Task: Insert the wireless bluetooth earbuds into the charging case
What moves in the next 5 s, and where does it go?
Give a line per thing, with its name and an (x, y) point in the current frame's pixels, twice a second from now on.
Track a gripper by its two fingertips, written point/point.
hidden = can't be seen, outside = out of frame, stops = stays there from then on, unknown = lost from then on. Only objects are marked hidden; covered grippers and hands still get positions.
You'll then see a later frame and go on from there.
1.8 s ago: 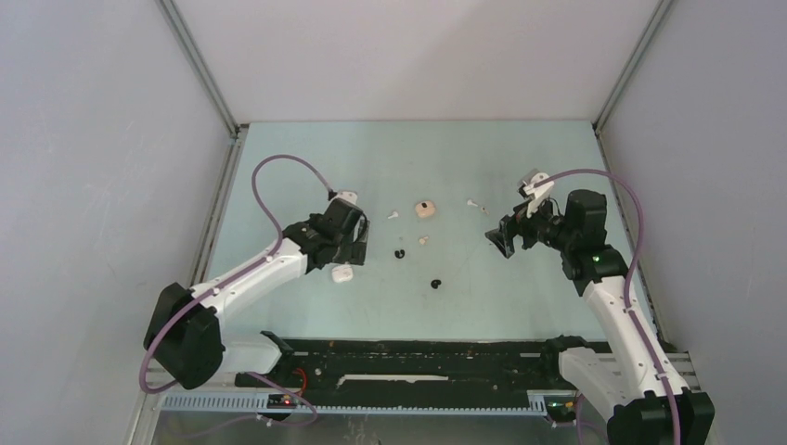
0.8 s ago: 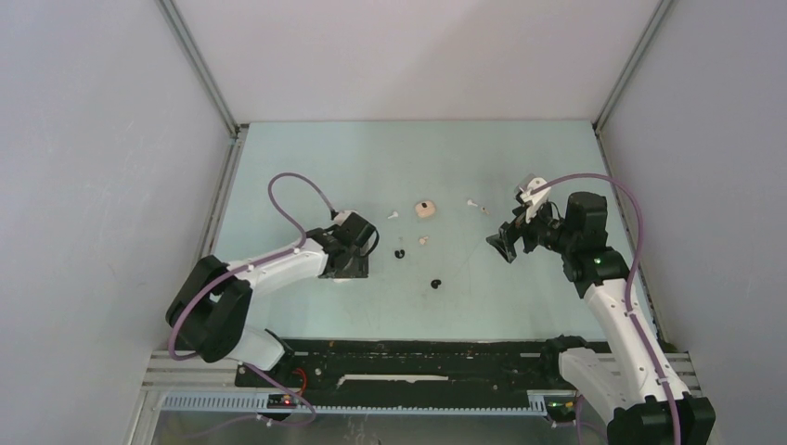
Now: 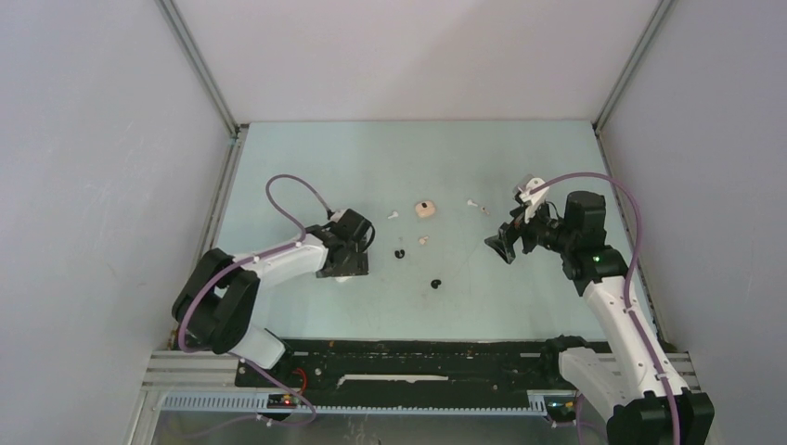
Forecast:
white charging case: (343, 274) (346, 272) (350, 269) (352, 268) (354, 268) (354, 268) (352, 268) (353, 269) (372, 275) (422, 291) (431, 302)
robot's left gripper: (331, 273)/(358, 272) (334, 279)/(361, 272) (338, 274)/(363, 266) (340, 253)/(367, 248) (338, 256)/(364, 260) (339, 258)/(363, 267) (342, 262)/(362, 269) (343, 265)/(362, 272) (374, 269)/(389, 277) (425, 296)/(430, 307) (438, 315)/(438, 326)
robot's right gripper: (486, 239)/(509, 213) (485, 242)/(508, 217) (489, 241)/(512, 217) (492, 241)/(514, 217) (492, 241)/(515, 217) (492, 241)/(515, 216) (492, 241)/(514, 217) (495, 240)/(517, 216) (495, 247)/(511, 222) (474, 286)/(473, 256) (460, 316)/(450, 289)

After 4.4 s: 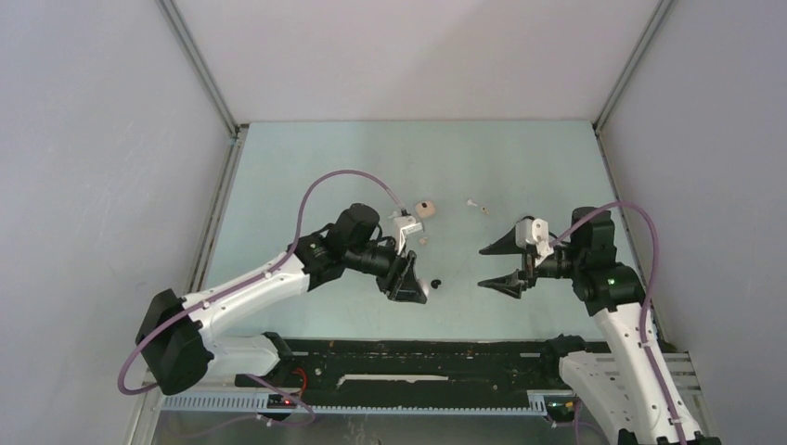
white charging case: (421, 289) (429, 300) (438, 311) (445, 319) (446, 314) (446, 310) stops
robot's left gripper: (419, 288)/(426, 300) (436, 311)/(436, 322) (443, 323)/(442, 333) (443, 324)/(443, 334) (424, 298)/(431, 319) (418, 298)/(427, 322) (434, 301)/(440, 322) (445, 312)/(448, 324) (448, 311)/(451, 325) (448, 311)/(451, 320) (450, 311)/(452, 318)
robot's right gripper: (477, 280)/(478, 252) (462, 311)/(453, 283) (453, 327)/(442, 303) (447, 323)/(444, 316) (455, 314)/(453, 307) (454, 309)/(452, 303) (455, 308)/(453, 301) (456, 307)/(455, 300) (457, 308)/(455, 301) (457, 309)/(455, 303) (460, 311)/(457, 291)

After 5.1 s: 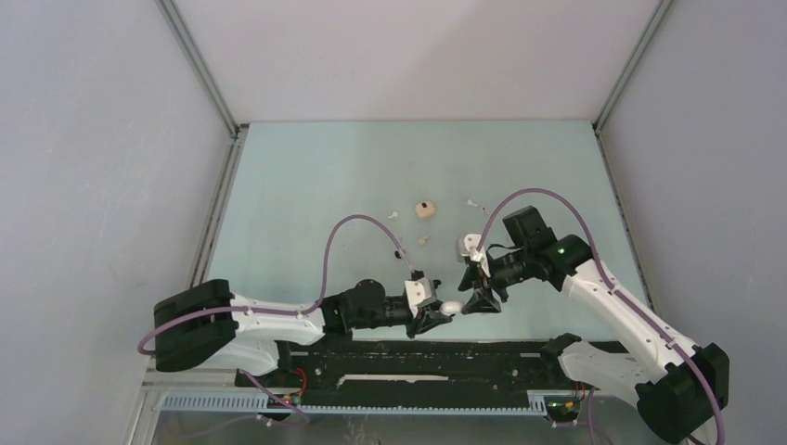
white charging case: (450, 307) (453, 304) (454, 304) (455, 305) (455, 304) (455, 303) (453, 302) (423, 292) (394, 282) (387, 283) (390, 288)
robot's left gripper: (450, 311)/(452, 317) (454, 307)/(456, 314) (452, 304)/(455, 314) (454, 308)/(456, 314) (456, 307)/(457, 313) (454, 312)/(456, 318) (450, 310)/(452, 316) (421, 306)/(424, 312) (395, 287)/(398, 292) (389, 293)/(392, 297) (392, 297)/(395, 302)
robot's right gripper: (461, 311)/(458, 291) (459, 308)/(457, 302) (460, 309)/(458, 301) (461, 312)/(458, 299) (462, 309)/(460, 293) (462, 302)/(459, 286) (469, 287)/(469, 274) (469, 221)/(473, 216) (435, 204)/(439, 201) (420, 204)/(424, 200) (459, 197)/(470, 191)

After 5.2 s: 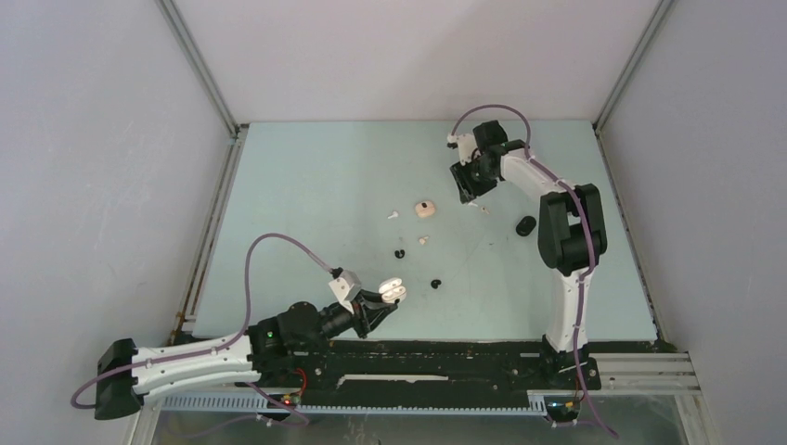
white earbud: (471, 203) (472, 204) (471, 211) (464, 241) (457, 267) (451, 282) hidden hidden hidden hidden hidden
robot's right gripper: (463, 201)/(473, 195) (462, 206)/(473, 200) (461, 212)/(469, 207) (449, 236)/(456, 234) (455, 257)/(458, 251) (451, 277)/(451, 266) (450, 285)/(450, 274) stops

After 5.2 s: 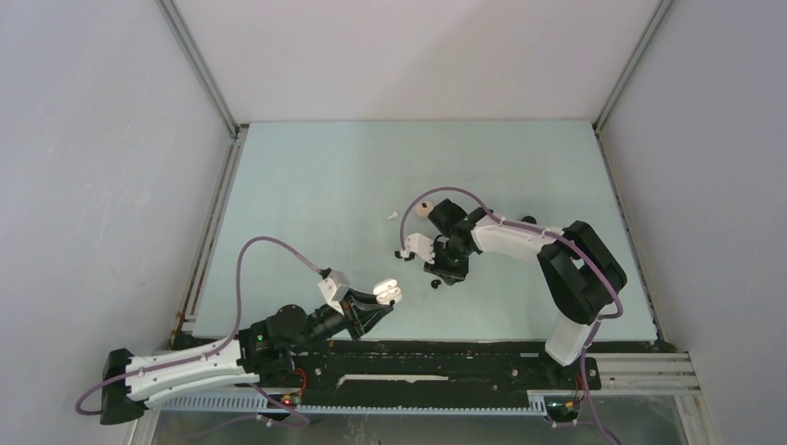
white charging case: (387, 291) (398, 275) (408, 259) (415, 248) stops
robot's left gripper: (389, 301)/(392, 305) (395, 295)/(399, 299) (410, 268)/(415, 271) (419, 253)/(423, 256) (423, 250)/(427, 253) (422, 248)/(427, 251) stops
robot's right gripper: (448, 282)/(449, 278) (444, 255)/(445, 249) (427, 217)/(429, 212) (425, 227)/(428, 222) (419, 230)/(421, 225) (417, 234)/(419, 228) (415, 232)/(418, 226) (415, 231)/(418, 226) (416, 231)/(418, 226) (416, 233)/(418, 227) (413, 249)/(422, 221)

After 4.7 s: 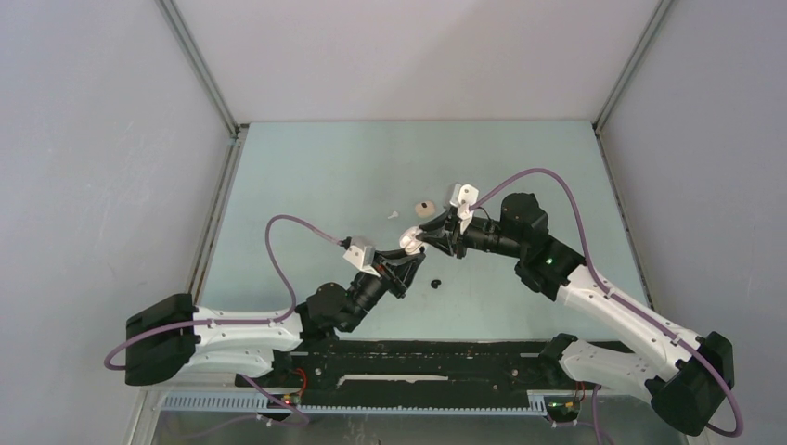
white charging case: (412, 240) (412, 246) (410, 254) (398, 261) (390, 265) (383, 269) stops
white earbud: (416, 237) (416, 245) (413, 254) (402, 261) (394, 267) (386, 270) stops
robot's left gripper: (417, 249)/(422, 252) (414, 253)/(419, 256) (417, 268)/(421, 272) (404, 272)/(408, 277) (388, 273)/(393, 278) (382, 279)/(387, 284) stops
robot's right gripper: (416, 234)/(418, 228) (421, 254)/(429, 223) (439, 269)/(438, 238) (440, 262)/(441, 240) (420, 224)/(423, 216) (393, 203)/(400, 198) (392, 200)/(400, 196) (392, 212)/(400, 207) (392, 224)/(400, 217) (392, 227)/(401, 219) (387, 220)/(397, 212)

